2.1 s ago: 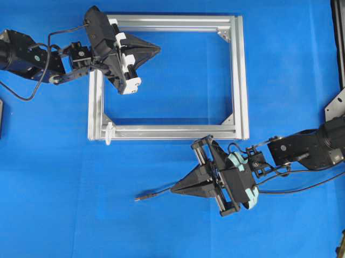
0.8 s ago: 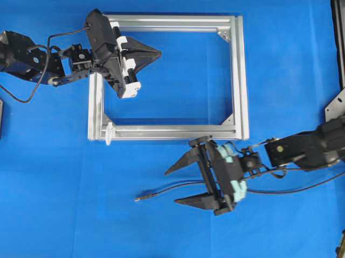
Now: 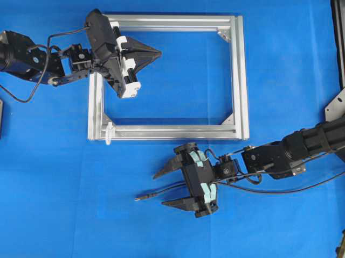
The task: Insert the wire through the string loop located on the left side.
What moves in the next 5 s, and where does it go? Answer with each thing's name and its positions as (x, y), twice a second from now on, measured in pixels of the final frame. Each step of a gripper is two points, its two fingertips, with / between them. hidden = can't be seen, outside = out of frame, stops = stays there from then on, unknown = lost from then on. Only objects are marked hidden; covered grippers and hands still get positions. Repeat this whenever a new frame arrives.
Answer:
black wire with plug: (241, 189) (241, 188) (241, 187) (242, 183) (242, 182) (242, 182) (242, 182) (240, 168) (238, 150) (235, 149) (229, 153)
robot's right gripper: (162, 208)/(155, 180) (158, 194)/(158, 194) (160, 194)/(160, 193) (162, 189)/(162, 189) (163, 189)/(162, 188) (163, 189)/(163, 188) (163, 189)/(162, 188) (161, 167)/(161, 167) (160, 128)/(160, 128) (153, 130)/(153, 129) (138, 132)/(138, 131)

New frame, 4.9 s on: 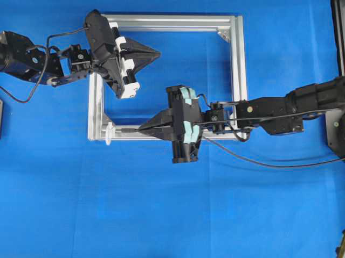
black wire with plug: (230, 152) (226, 154) (226, 154) (226, 154) (226, 154) (223, 155) (215, 158) stops
robot's left gripper: (156, 57)/(156, 59) (156, 58)/(156, 60) (156, 57)/(156, 60) (156, 58)/(156, 60) (156, 57)/(156, 60) (156, 57)/(156, 59) (155, 57)/(156, 60) (152, 58)/(153, 60) (115, 67)/(116, 70) (78, 74)/(79, 76) (81, 108)/(81, 111)
robot's right gripper: (141, 131)/(141, 131) (135, 132)/(135, 132) (135, 132)/(135, 132) (135, 132)/(135, 132) (135, 132)/(135, 132) (126, 134)/(126, 133) (107, 135)/(107, 135) stops

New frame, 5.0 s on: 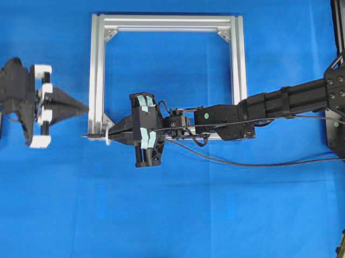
black wire with plug: (213, 159) (213, 159) (213, 159) (213, 159) (213, 159) (213, 159) (213, 159) (212, 159) (210, 161) (207, 162) (198, 161)
robot's left gripper: (81, 110)/(81, 113) (83, 131)/(82, 134) (87, 115)/(80, 153) (92, 120)/(86, 154) (97, 123)/(92, 156) (97, 125)/(92, 155) (96, 137)/(95, 142) (96, 137)/(95, 142) (96, 137)/(95, 142) (93, 137)/(92, 142) (67, 143)/(66, 148)
robot's right gripper: (105, 135)/(105, 135) (105, 135)/(105, 135) (105, 135)/(105, 135) (105, 135)/(105, 135) (105, 135)/(105, 135) (105, 135)/(105, 135) (105, 136)/(105, 136) (106, 136)/(106, 136) (109, 148)/(110, 123) (111, 154)/(112, 121) (112, 154)/(113, 121)

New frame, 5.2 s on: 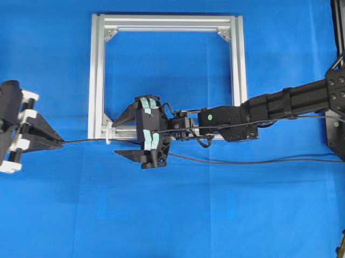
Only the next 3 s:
black wire with plug: (193, 160) (187, 155) (192, 154) (196, 153) stops
robot's left gripper: (56, 142)/(55, 147) (44, 140)/(43, 145) (43, 140)/(42, 145) (45, 128)/(38, 155) (45, 123)/(38, 151) (45, 117)/(38, 145) (45, 117)/(38, 145)
robot's right gripper: (112, 154)/(113, 121) (112, 154)/(113, 121) (112, 154)/(113, 121) (111, 153)/(112, 120) (111, 146)/(112, 110) (113, 144)/(114, 105) (113, 143)/(114, 105)

